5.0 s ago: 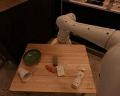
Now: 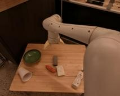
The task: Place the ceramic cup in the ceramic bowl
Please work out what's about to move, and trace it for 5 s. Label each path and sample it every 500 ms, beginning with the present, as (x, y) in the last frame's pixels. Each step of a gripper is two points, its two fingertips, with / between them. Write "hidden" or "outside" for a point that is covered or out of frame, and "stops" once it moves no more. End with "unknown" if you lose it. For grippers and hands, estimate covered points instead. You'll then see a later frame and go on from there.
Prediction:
robot's right gripper: (46, 49)/(62, 44) (44, 49)/(60, 44) (41, 49)/(57, 44) (39, 50)/(54, 43) (38, 50)/(53, 43) (35, 52)/(50, 45) (33, 54)/(49, 47) (33, 55)/(48, 47) (32, 55)/(48, 48) (31, 57)/(46, 49) (31, 58)/(46, 50)

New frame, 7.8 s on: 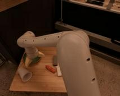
white ceramic cup: (25, 75) (25, 75) (25, 75) (25, 75) (25, 75) (25, 75) (25, 75) (25, 75) (27, 73) (28, 72) (28, 72)
robot's right gripper: (28, 65)/(43, 56) (28, 66)/(43, 58) (27, 66)/(43, 59) (23, 70)/(39, 61) (19, 72)/(33, 62) (17, 75)/(31, 64) (18, 77)/(32, 65) (18, 77)/(30, 66) (22, 74)/(28, 68) (18, 77)/(28, 66) (20, 78)/(29, 67)

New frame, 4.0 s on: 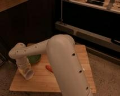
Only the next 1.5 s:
white ceramic cup: (27, 73) (28, 72) (28, 72) (29, 71)
robot's right gripper: (22, 74)/(28, 68) (18, 77)/(28, 66) (20, 78)/(29, 67) (22, 77)/(30, 65)

